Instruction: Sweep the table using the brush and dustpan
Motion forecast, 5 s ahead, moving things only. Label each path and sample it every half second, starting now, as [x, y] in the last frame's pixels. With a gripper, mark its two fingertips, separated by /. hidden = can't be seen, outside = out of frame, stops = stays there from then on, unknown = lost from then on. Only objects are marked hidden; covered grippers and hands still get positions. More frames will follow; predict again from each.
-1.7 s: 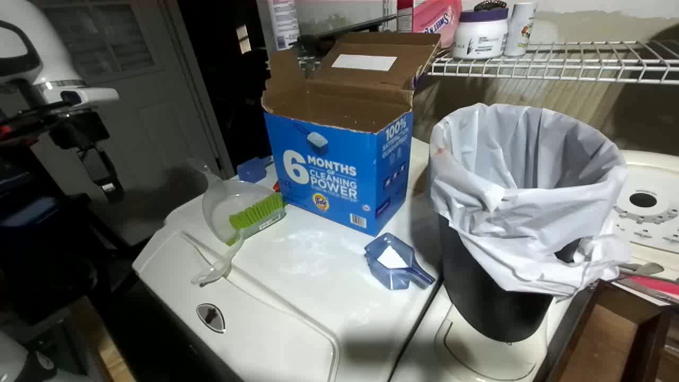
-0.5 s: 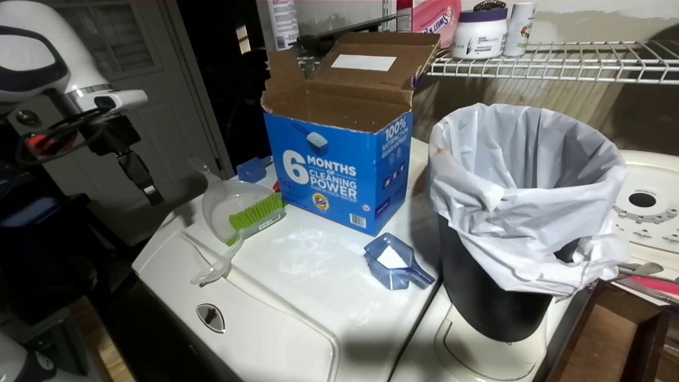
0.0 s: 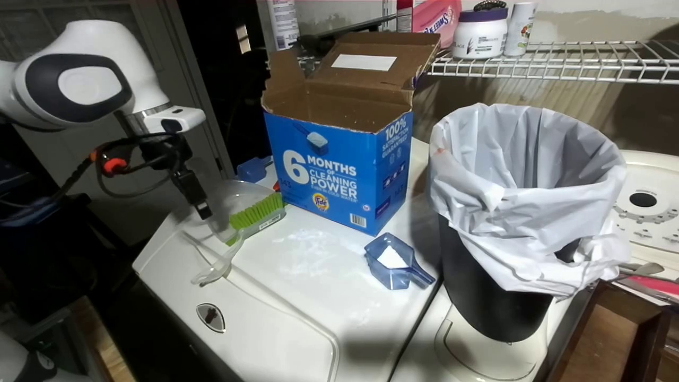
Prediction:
hand brush with green bristles: [244, 232] [244, 232] [244, 232] [244, 232] [244, 232] [244, 232] [244, 233] [245, 235] [248, 241] [243, 250] [242, 250]
gripper: [206, 216]/[195, 204] [216, 231]/[203, 217] [227, 237]/[214, 221] [234, 248]/[217, 231] [246, 245]/[226, 231] [244, 258]/[222, 244] [239, 263]/[224, 254] [232, 259]/[229, 257] [237, 267]/[234, 265] [226, 273]/[224, 272] [228, 270]/[226, 271]

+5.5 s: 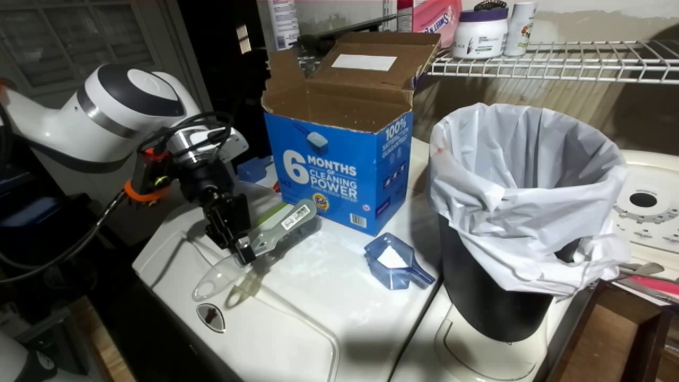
hand brush with green bristles: [257, 245] [259, 249] [272, 252] [285, 256] [294, 262] [298, 263] [301, 263] [302, 257] [301, 254] [298, 250] [287, 246]
gripper: [251, 261]/[249, 263] [253, 263]/[250, 265] [266, 265]/[263, 268] [283, 264]/[280, 267] [293, 269]/[290, 272] [294, 278]/[292, 282] [301, 271]/[299, 274] [302, 264]/[299, 268] [301, 262]/[298, 266] [297, 257]/[294, 261] [288, 254]/[284, 258]

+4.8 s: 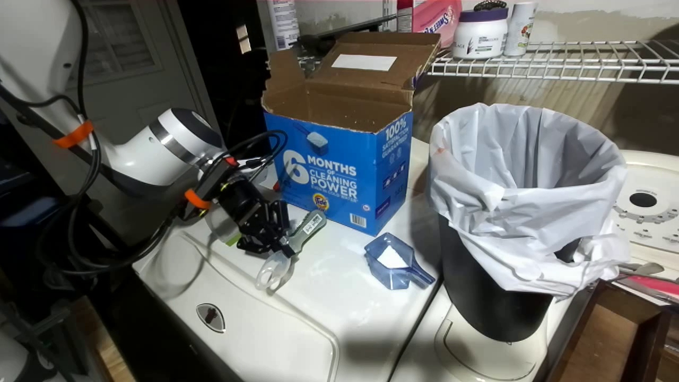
hand brush with green bristles: [293, 247] [278, 244] [267, 241] [259, 239] [254, 238] [252, 237] [249, 235] [246, 234] [244, 233] [243, 240] [239, 253]
gripper: [292, 255]/[289, 259] [278, 253]/[275, 256] [266, 251]/[262, 254] [257, 249]/[253, 252] [250, 249]/[246, 251] [249, 248]/[246, 250] [246, 248]/[242, 249] [245, 243]/[241, 245] [242, 243]/[238, 245] [242, 247]/[238, 248] [234, 268]/[229, 269]

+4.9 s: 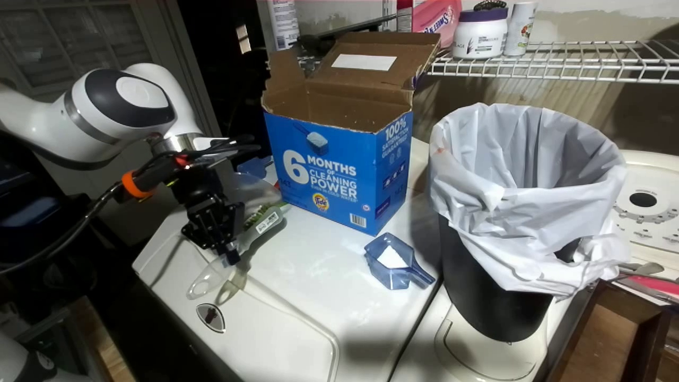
hand brush with green bristles: [241, 248] [234, 265] [235, 262] [235, 254] [233, 248] [232, 244] [231, 240] [237, 234] [234, 250] [229, 264] [223, 263]
gripper: [237, 262]/[232, 263] [230, 280]/[226, 281] [233, 279]/[228, 281] [233, 269]/[228, 270] [228, 264]/[224, 265] [230, 261]/[225, 261] [229, 255]/[224, 256] [235, 248]/[230, 249] [238, 259]/[234, 260] [224, 281]/[220, 282] [220, 280]/[215, 282]

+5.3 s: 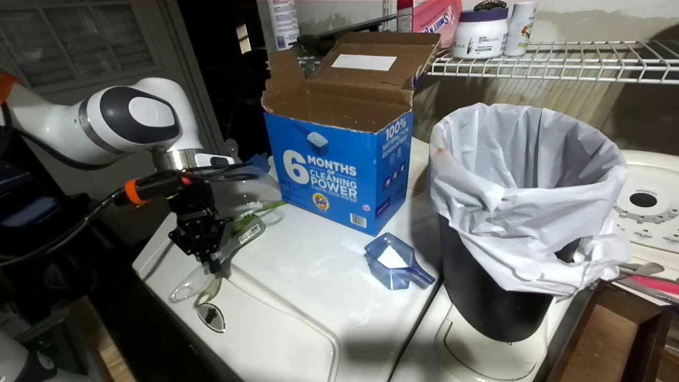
hand brush with green bristles: [222, 257] [221, 246] [221, 235] [227, 226] [232, 229] [227, 250] [216, 259] [212, 253] [209, 245] [207, 238] [209, 232]
gripper: [217, 271]/[212, 272] [213, 260]/[209, 261] [212, 251]/[208, 251] [222, 241]/[218, 241] [227, 246]/[223, 246] [221, 269]/[217, 269] [210, 276]/[206, 276] [206, 268]/[202, 269] [201, 258]/[197, 258] [200, 252]/[196, 253] [203, 244]/[199, 244]

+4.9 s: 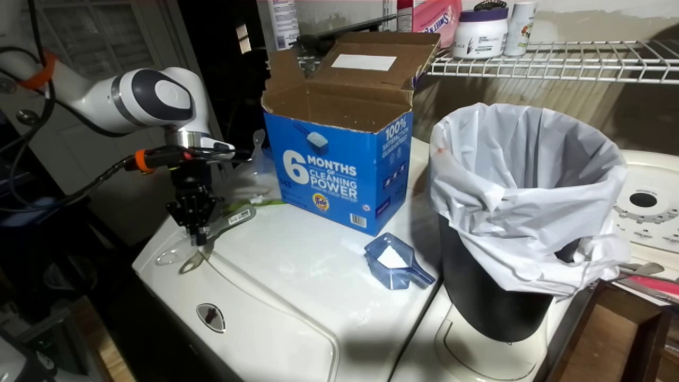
hand brush with green bristles: [209, 232] [210, 226] [214, 221] [220, 216] [224, 212] [229, 222] [238, 240] [251, 250] [263, 261] [276, 264] [283, 262]
gripper: [202, 245]/[198, 245] [204, 238]/[200, 238] [207, 233]/[203, 234] [215, 227]/[211, 228] [218, 223]/[215, 223] [220, 234]/[217, 234] [232, 260]/[229, 260] [245, 279]/[241, 279] [257, 286]/[253, 287] [271, 282]/[267, 283] [286, 281]/[277, 282]

